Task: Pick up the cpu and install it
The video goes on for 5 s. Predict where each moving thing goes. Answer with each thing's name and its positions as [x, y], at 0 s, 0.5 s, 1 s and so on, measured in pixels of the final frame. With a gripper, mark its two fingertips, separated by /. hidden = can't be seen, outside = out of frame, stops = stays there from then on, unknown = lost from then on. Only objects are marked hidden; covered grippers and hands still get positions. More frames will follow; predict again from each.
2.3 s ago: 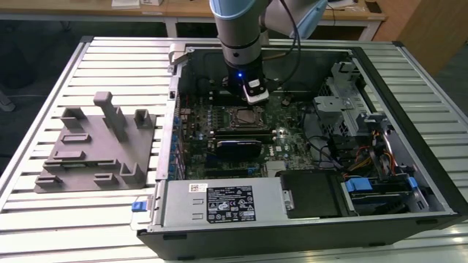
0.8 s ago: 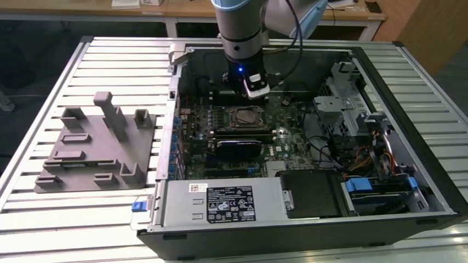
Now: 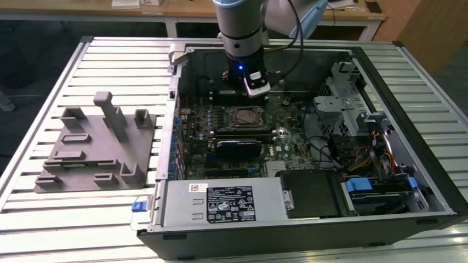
gripper: [251, 105]/[251, 105] [250, 107]/[250, 107] [249, 110]/[249, 110] [249, 111]/[249, 111] [249, 112]/[249, 112] [250, 115]/[249, 115] [250, 117]/[250, 117] [249, 119]/[248, 119] [248, 120]/[248, 120] [248, 119]/[248, 119] [249, 115]/[248, 115]

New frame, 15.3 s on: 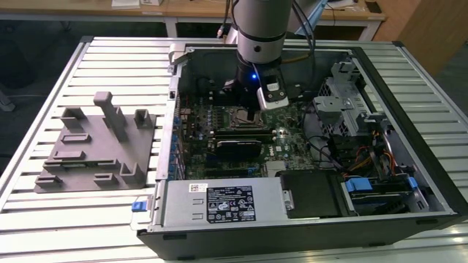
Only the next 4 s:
gripper: [251, 124]/[251, 124] [250, 125]/[250, 125] [248, 126]/[248, 126] [246, 127]/[246, 127] [246, 127]/[246, 127] [246, 129]/[246, 129] stops

